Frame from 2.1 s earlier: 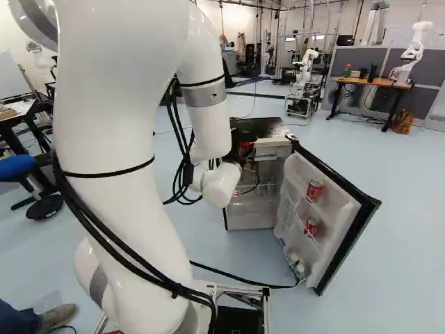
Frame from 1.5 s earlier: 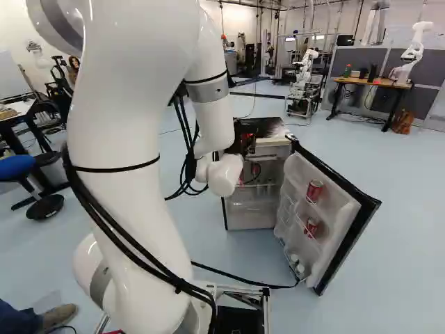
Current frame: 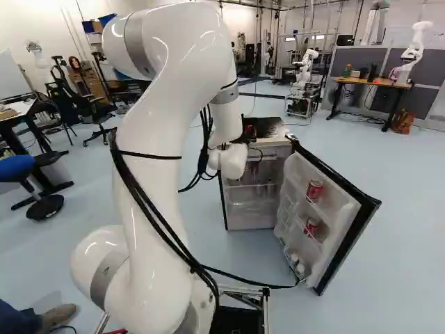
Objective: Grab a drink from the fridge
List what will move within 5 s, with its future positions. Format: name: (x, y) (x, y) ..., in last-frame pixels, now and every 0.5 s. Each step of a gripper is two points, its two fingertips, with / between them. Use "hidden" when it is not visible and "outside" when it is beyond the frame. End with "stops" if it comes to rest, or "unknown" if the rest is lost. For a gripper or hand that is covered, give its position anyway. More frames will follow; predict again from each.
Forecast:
black gripper with orange fingertips: (240, 130)/(254, 129) (237, 130)/(256, 129) (234, 129)/(258, 128) (233, 129)/(260, 128) (232, 128)/(261, 128) (232, 128)/(261, 127) (241, 126)/(272, 125) (256, 124)/(286, 125) (272, 121)/(302, 123) (288, 117)/(318, 121) (303, 115)/(332, 121)

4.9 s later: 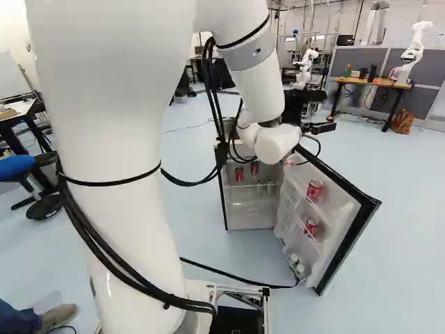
black gripper with orange fingertips: (301, 115)/(330, 120) (311, 117)/(340, 126) (321, 119)/(350, 132) (325, 125)/(355, 141) (326, 130)/(358, 149) (329, 138)/(358, 161) (334, 146)/(360, 170) (332, 154)/(359, 179) (327, 160)/(354, 187) stops

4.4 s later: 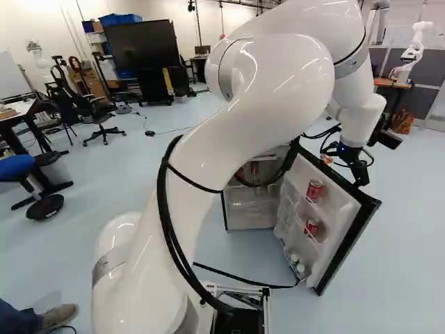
black mini fridge door: (321, 214) (321, 214) (321, 214) (321, 214) (316, 216) (301, 218) (286, 217) (276, 215) (272, 213) (269, 212) (267, 210)
black gripper with orange fingertips: (325, 161)/(353, 188) (326, 163)/(354, 189) (326, 164)/(355, 191) (326, 166)/(355, 192) (323, 170)/(353, 196) (317, 179)/(345, 201) (308, 187)/(339, 206) (300, 190)/(332, 208) (292, 192)/(326, 208) (287, 192)/(321, 206) (281, 191)/(315, 202)

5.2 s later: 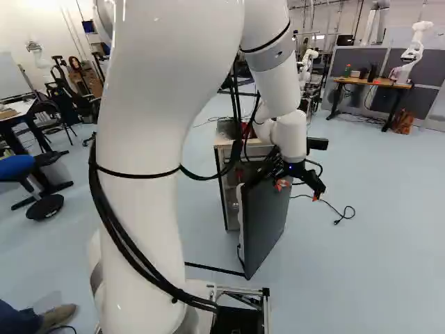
black mini fridge door: (266, 209) (263, 206) (261, 203) (260, 201) (259, 198) (258, 197) (258, 196) (258, 196) stops
black gripper with orange fingertips: (279, 190)/(313, 200) (272, 182)/(307, 191) (263, 174)/(299, 177) (253, 168)/(288, 167) (242, 169)/(277, 167) (232, 167)/(266, 165) (230, 170)/(264, 168) (229, 170)/(263, 168) (228, 168)/(262, 167) (226, 166)/(259, 165) (224, 165)/(256, 162)

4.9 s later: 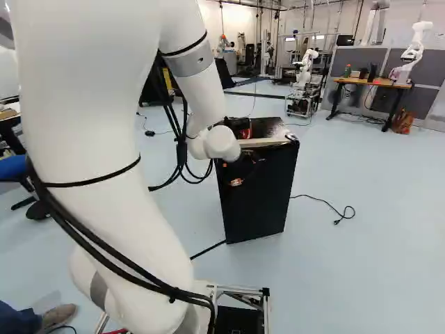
black gripper with orange fingertips: (225, 165)/(257, 163) (222, 164)/(254, 161) (220, 161)/(252, 159) (220, 161)/(251, 158) (219, 160)/(250, 157) (218, 158)/(249, 155) (218, 158)/(249, 155) (218, 159)/(249, 157) (217, 159)/(248, 156) (217, 151)/(249, 149) (218, 141)/(250, 139)

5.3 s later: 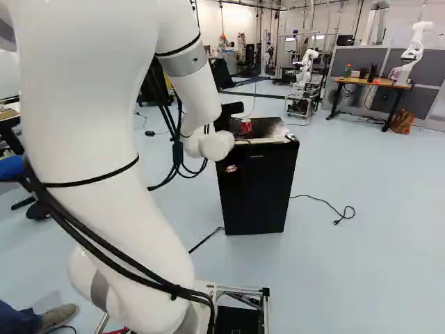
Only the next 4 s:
red soda can: (246, 129) (246, 129) (246, 129) (246, 129) (246, 129) (246, 126) (245, 121) (245, 114) (244, 111)
black gripper with orange fingertips: (219, 135)/(251, 134) (223, 133)/(254, 132) (227, 131)/(257, 130) (232, 131)/(259, 130) (237, 129)/(254, 128) (239, 126)/(253, 126) (238, 121)/(252, 120) (238, 113)/(252, 113) (237, 111)/(251, 110)

